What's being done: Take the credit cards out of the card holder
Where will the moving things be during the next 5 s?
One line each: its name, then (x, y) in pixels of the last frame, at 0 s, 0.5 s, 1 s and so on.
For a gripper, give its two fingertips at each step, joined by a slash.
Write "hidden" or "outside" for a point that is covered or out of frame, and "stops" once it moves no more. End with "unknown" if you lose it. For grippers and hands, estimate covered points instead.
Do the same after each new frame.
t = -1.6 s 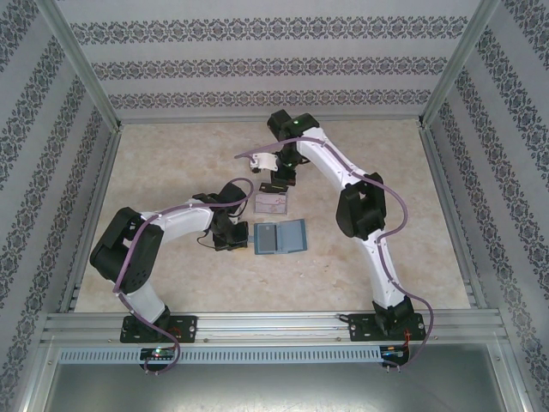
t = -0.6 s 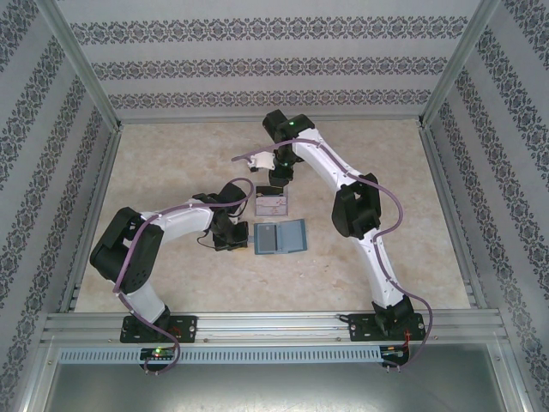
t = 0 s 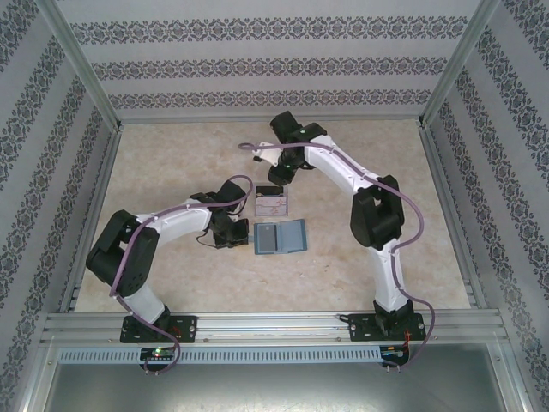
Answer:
robot's left gripper: (246, 244)/(247, 244) (251, 231)/(251, 231) (255, 235)/(255, 235) (253, 235)/(253, 235) (250, 236)/(250, 236) stops
robot's right gripper: (274, 180)/(277, 175) (275, 191)/(279, 189) (274, 214)/(275, 214) (270, 227)/(273, 227) (262, 234)/(266, 235) (254, 238)/(262, 239) (257, 241)/(269, 241) (264, 240)/(278, 239) (259, 239)/(273, 239) (257, 239)/(271, 239) (259, 240)/(276, 238)

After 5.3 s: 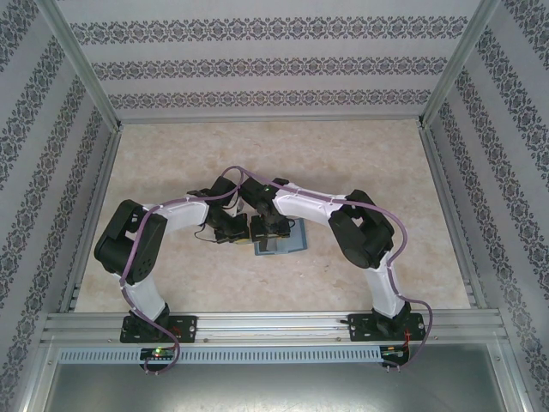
robot's left gripper: (249, 238)/(249, 238) (249, 238)/(249, 238) (249, 238)/(249, 238) (247, 238)/(247, 238) (246, 238)/(246, 238) (245, 237)/(246, 237) (247, 234)/(247, 234) (256, 237)/(256, 237) (260, 238)/(260, 238) stops
robot's right gripper: (260, 241)/(277, 238) (266, 239)/(274, 238) (271, 237)/(271, 237) (278, 233)/(278, 233) (287, 235)/(291, 234) (292, 239)/(301, 237) (286, 231)/(292, 230) (263, 233)/(267, 232) (267, 237)/(272, 238) stops

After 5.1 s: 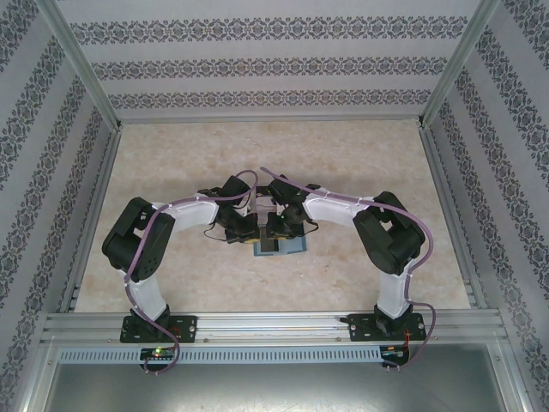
black credit card: (269, 239) (271, 239) (271, 239) (270, 239) (269, 239) (268, 239) (279, 238) (281, 238) (279, 238) (279, 238) (282, 230)
robot's right gripper: (271, 237)/(278, 238) (271, 237)/(280, 237) (271, 238)/(282, 239) (273, 238)/(279, 239) (274, 238)/(278, 239) (275, 238)/(276, 238) (285, 238)/(285, 238) (291, 234)/(292, 234) (282, 234)/(285, 235) (282, 236)/(282, 236) (286, 229)/(286, 229)

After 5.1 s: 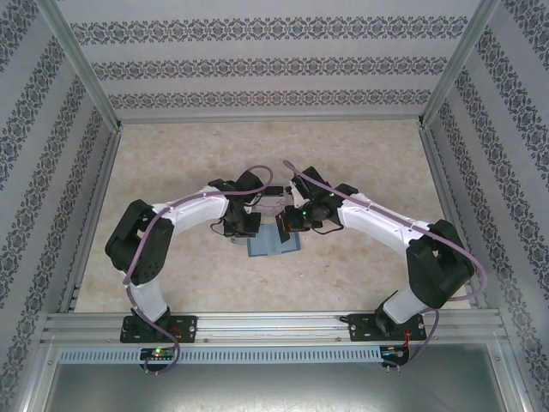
black credit card: (282, 227) (276, 208) (270, 189) stops
robot's left gripper: (253, 236)/(253, 236) (244, 232)/(245, 232) (239, 235)/(240, 235) (238, 234)/(238, 234) (238, 235)/(238, 235) (234, 234)/(239, 233) (216, 228)/(244, 224) (178, 208)/(207, 204) (154, 202)/(183, 198) (154, 188)/(182, 184) (157, 193)/(185, 190)
robot's right gripper: (286, 227)/(286, 227) (282, 209)/(282, 209) (277, 185)/(277, 185) (275, 186)/(275, 186) (276, 189)/(276, 184) (284, 184)/(287, 170) (296, 202)/(309, 176) (341, 198)/(368, 187) (358, 188)/(388, 186) (358, 187)/(387, 187) (358, 184)/(387, 184)

